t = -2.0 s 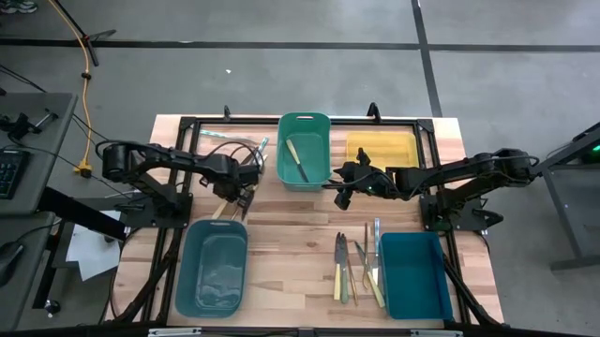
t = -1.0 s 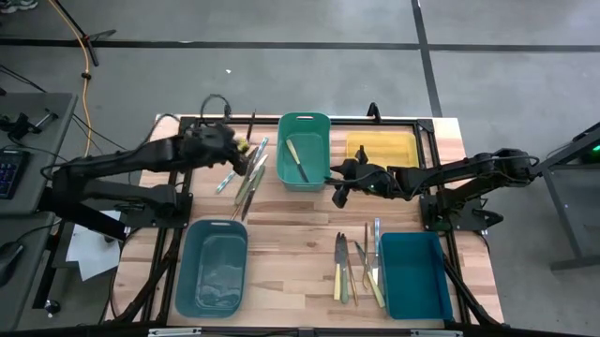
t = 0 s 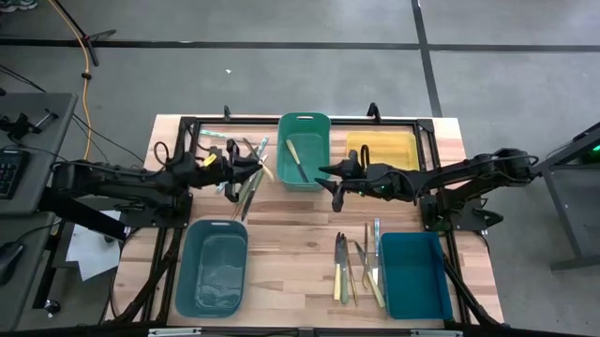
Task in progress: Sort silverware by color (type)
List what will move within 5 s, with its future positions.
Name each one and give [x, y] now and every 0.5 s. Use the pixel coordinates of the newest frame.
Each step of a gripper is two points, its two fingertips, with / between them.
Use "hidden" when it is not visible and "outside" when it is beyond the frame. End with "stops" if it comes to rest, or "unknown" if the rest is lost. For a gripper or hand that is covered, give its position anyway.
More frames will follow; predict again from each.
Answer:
cream-handled knife: [259, 160] [294, 144] [304, 142] [304, 151] [303, 164] stops
robot's left gripper: [263, 161]/[263, 163] [297, 138]/[297, 140] [304, 144]/[305, 145] [303, 148]/[306, 150] [293, 132]/[297, 137] [259, 169]/[259, 178] [249, 173]/[249, 181] stops
robot's right gripper: [315, 178]/[318, 169] [313, 176]/[315, 166] [322, 185]/[323, 173] [323, 184]/[324, 172] [322, 186]/[323, 174] [319, 187]/[321, 175] [319, 182]/[322, 171] [319, 180]/[322, 169] [319, 177]/[322, 166] [338, 229]/[345, 222] [337, 276]/[345, 269]

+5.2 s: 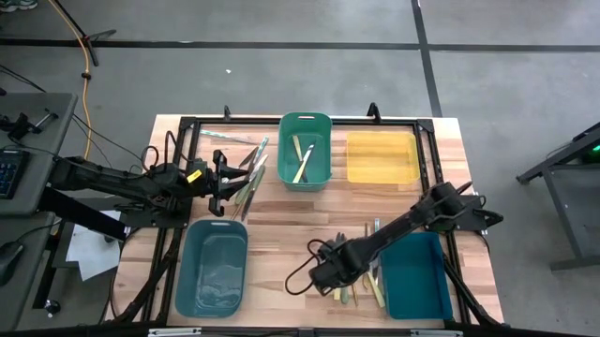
cream-handled knife: [337, 267] [334, 265] [330, 264] [330, 264] [330, 264] [327, 263] [324, 262] [313, 243] [302, 225] [292, 205] [291, 183]
robot's right gripper: [333, 278]/[341, 272] [329, 278]/[337, 272] [327, 274]/[335, 268] [327, 273]/[335, 268] [331, 268]/[333, 266] [330, 267]/[332, 266] [316, 266]/[318, 264] [317, 256]/[318, 254] [321, 244]/[322, 242] [286, 200]/[286, 198] [286, 179]/[286, 177]

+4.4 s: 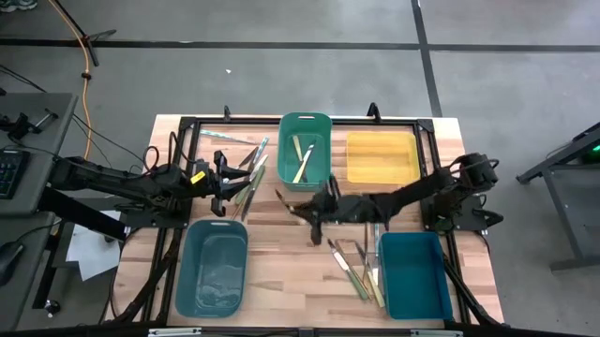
cream-handled knife: [292, 210] [291, 187] [290, 165] [293, 147] [300, 140] [307, 150] [309, 155] [314, 160] stops
robot's right gripper: [290, 210]/[291, 208] [286, 178]/[286, 176] [286, 181]/[287, 179] [293, 140]/[294, 139] [303, 145]/[305, 144] [307, 153]/[309, 152] [307, 154]/[310, 151] [318, 152]/[321, 148] [321, 172]/[323, 167] [320, 176]/[321, 171] [320, 176]/[321, 171]

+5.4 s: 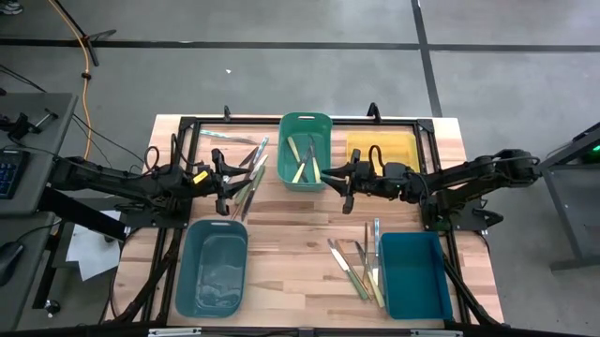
cream-handled knife: [370, 274] [370, 274] [370, 274] [370, 274] [370, 274] [369, 274] [366, 274] [352, 269] [337, 255] [337, 248] [337, 248]
green-handled knife: [349, 270] [349, 270] [349, 270] [349, 270] [349, 270] [348, 270] [347, 270] [343, 270] [337, 269] stops
knife with light blue patterned handle: [376, 252] [376, 252] [376, 252] [376, 252] [376, 252] [375, 252] [372, 254] [360, 243] [347, 227] stops
thin gold knife: [366, 256] [366, 256] [366, 256] [366, 256] [366, 256] [365, 256] [364, 256] [352, 250] [337, 238] [331, 234] [331, 234]
thin gold knife: [353, 270] [353, 270] [353, 270] [353, 270] [353, 270] [353, 270] [353, 270] [347, 268] [339, 264] stops
robot's right gripper: [320, 178]/[321, 172] [313, 204]/[313, 198] [357, 272]/[357, 267] [373, 287]/[373, 287] [373, 282]/[373, 282] [378, 281]/[378, 281] [369, 283]/[369, 283] [358, 269]/[358, 269] [344, 253]/[344, 253] [355, 250]/[355, 250] [349, 260]/[349, 259]

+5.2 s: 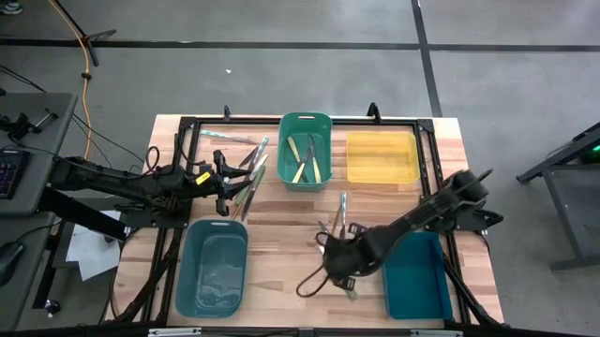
cream-handled knife: [337, 248] [337, 248] [336, 249] [336, 251] [336, 248] [337, 247] [332, 252] [313, 256] [328, 248] [335, 221] [331, 188]
thin gold knife: [331, 234] [331, 234] [331, 234] [333, 233] [333, 233] [333, 233] [331, 232] [322, 229] stops
robot's right gripper: [342, 261]/[343, 256] [341, 262]/[348, 255] [339, 262]/[346, 254] [348, 257]/[354, 249] [352, 253]/[354, 251] [352, 254]/[354, 251] [351, 262]/[353, 259] [331, 266]/[332, 263] [350, 253]/[351, 250] [355, 233]/[356, 230] [327, 187]/[328, 184]

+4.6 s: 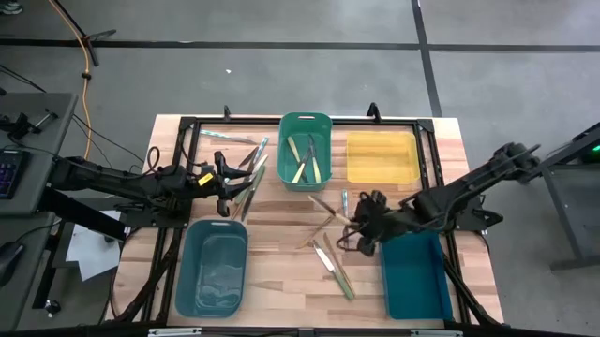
cream-handled knife: [336, 214] [330, 181] [324, 158] [314, 147] [304, 143] [307, 152] [304, 159] stops
robot's left gripper: [252, 174]/[253, 183] [252, 173]/[253, 182] [252, 173]/[253, 182] [249, 169]/[251, 179] [247, 168]/[250, 177] [248, 168]/[250, 177] [248, 168]/[250, 177] [251, 172]/[252, 181] [251, 172]/[253, 181] [248, 162]/[251, 170] [234, 151]/[240, 156]
robot's right gripper: [347, 224]/[348, 220] [327, 178]/[328, 175] [325, 160]/[327, 156] [310, 150]/[312, 147] [313, 161]/[316, 159] [315, 166]/[319, 163] [315, 165]/[319, 159] [322, 179]/[326, 171] [316, 184]/[318, 175] stops

